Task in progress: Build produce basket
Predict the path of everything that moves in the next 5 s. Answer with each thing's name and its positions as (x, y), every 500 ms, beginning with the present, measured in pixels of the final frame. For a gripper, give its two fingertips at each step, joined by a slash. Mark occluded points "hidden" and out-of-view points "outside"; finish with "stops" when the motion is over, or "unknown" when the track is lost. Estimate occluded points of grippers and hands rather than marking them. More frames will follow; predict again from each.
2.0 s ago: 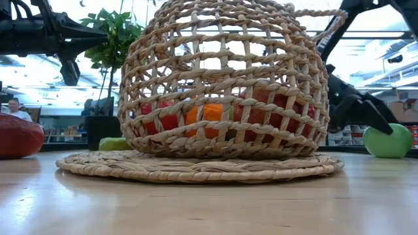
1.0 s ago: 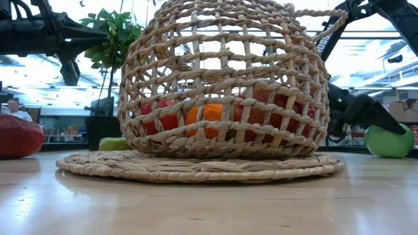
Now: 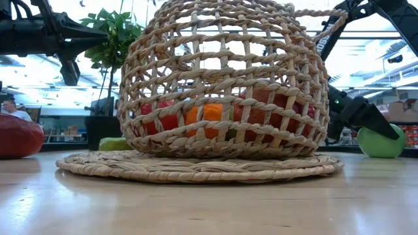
green apple: (381, 140) (381, 140) (347, 122) (292, 67) hidden hidden hidden hidden hidden hidden hidden
robot's right gripper: (396, 141)/(398, 144) (398, 139)/(400, 142) (360, 124)/(367, 128) (282, 75)/(295, 88) outside outside outside outside outside outside (219, 1)/(215, 18)

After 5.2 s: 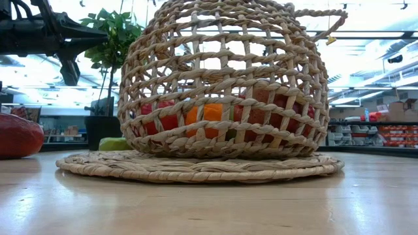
green apple: hidden (216, 31) (216, 50) (216, 74) (216, 97) (210, 97) (207, 97) (204, 97) hidden hidden hidden
robot's right gripper: outside/(213, 15) (213, 13)/(215, 40) (223, 71)/(231, 97) (232, 52)/(239, 82) (231, 41)/(239, 72) outside/(258, 29) outside outside outside outside outside

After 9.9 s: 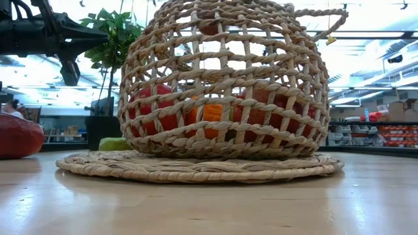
dark red fruit: (211, 20) (208, 70) (214, 67) (226, 56) (221, 50) (219, 46) hidden hidden hidden (151, 103) (151, 108)
bright red apple: (157, 112) (157, 112) (157, 112) (157, 112) (157, 112) (157, 112) (157, 112) (157, 112) (161, 112) (168, 111) (183, 111)
robot's left gripper: (108, 40)/(108, 37) (108, 40)/(108, 37) (108, 40)/(108, 37) (108, 40)/(108, 37) (108, 40)/(108, 37) outside outside outside outside outside outside
robot's right gripper: outside/(209, 25) (199, 57)/(202, 79) (208, 48)/(214, 75) (221, 45)/(225, 65) (212, 33)/(218, 58) (210, 25)/(217, 55) (211, 20)/(218, 50) outside/(228, 18) outside/(223, 8) outside outside

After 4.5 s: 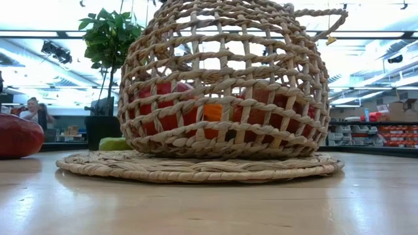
bright red apple: (168, 111) (183, 111) (191, 111) stops
robot's right gripper: outside outside outside outside outside/(309, 11) outside/(315, 27) outside/(317, 37) outside/(321, 20) outside/(327, 9) outside/(329, 5) outside/(322, 14)

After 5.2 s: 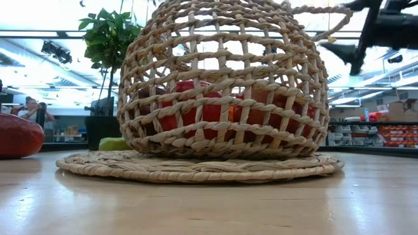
large red pomegranate: (11, 136) (11, 136) (11, 136) (11, 136) (11, 136) (11, 136) (11, 136) (7, 135) (0, 135) (1, 139) (2, 132)
robot's left gripper: outside outside (92, 18)/(92, 15) (62, 69)/(64, 67) (33, 86)/(50, 79) (37, 97)/(54, 95) (32, 114)/(49, 117) (12, 130)/(27, 136) outside/(11, 143) (3, 140)/(17, 143) (58, 133)/(73, 132)
robot's right gripper: (325, 9)/(318, 42) (341, 66)/(364, 77) (339, 69)/(363, 73) stops

